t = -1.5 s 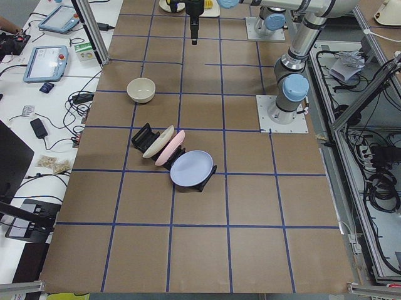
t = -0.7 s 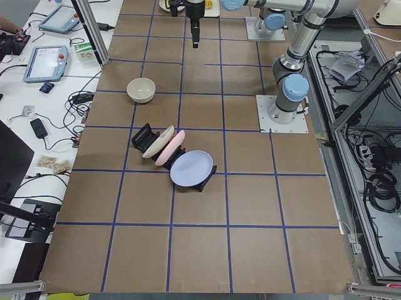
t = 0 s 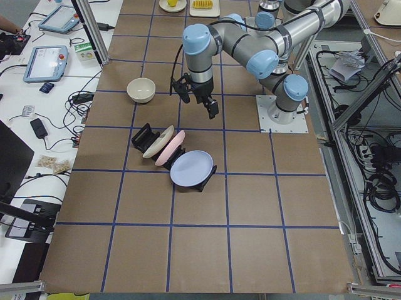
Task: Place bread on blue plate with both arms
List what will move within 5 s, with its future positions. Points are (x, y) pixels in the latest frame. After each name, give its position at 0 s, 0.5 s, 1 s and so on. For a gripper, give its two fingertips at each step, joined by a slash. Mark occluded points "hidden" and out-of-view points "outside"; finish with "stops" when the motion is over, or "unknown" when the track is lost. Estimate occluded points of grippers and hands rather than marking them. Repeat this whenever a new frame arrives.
blue plate: (191, 168) (191, 168) (191, 168) (191, 168) (191, 168) (191, 168) (191, 168) (193, 163) (200, 148) (206, 134) (203, 108)
robot's left gripper: (211, 116)/(200, 102) (222, 155)/(209, 142) (212, 170)/(199, 157) (218, 184)/(205, 172) (214, 184)/(203, 174) (209, 182)/(203, 176) (205, 179)/(205, 179) (205, 179)/(205, 179) (209, 175)/(209, 175) (223, 151)/(223, 151) (215, 108)/(215, 108)
robot's right gripper: outside outside outside (201, 1)/outside (201, 6)/outside (203, 8)/(204, 2) (203, 6)/(204, 4) outside outside outside outside

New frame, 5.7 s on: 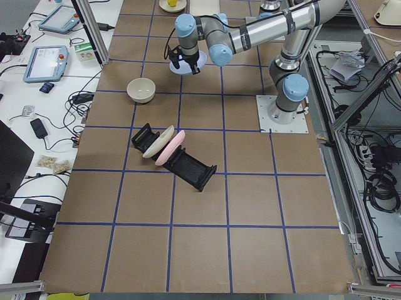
yellow ridged bread: hidden hidden (187, 2) (186, 9) (183, 23) (181, 38) (183, 48) (184, 57) (185, 60) stops
robot's left gripper: (195, 74)/(195, 74) (190, 70)/(190, 70) (191, 68)/(191, 68) (186, 71)/(183, 60) (187, 56)/(186, 44) (192, 46)/(194, 33) (193, 48)/(196, 36) stops
robot's right gripper: outside outside (189, 2)/(190, 1) (187, 8)/(187, 7) (185, 22)/(185, 21) (184, 41)/(184, 40) (186, 52)/(186, 51) (187, 59)/(187, 58) (187, 63)/(187, 61) (188, 65)/(189, 61) (187, 65)/(190, 56)

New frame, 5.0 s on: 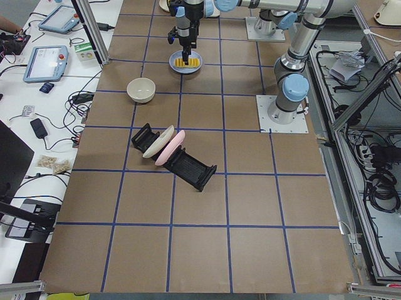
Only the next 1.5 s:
robot's right gripper: (187, 66)/(190, 56) (184, 45)/(186, 36) (182, 10)/(184, 2) outside

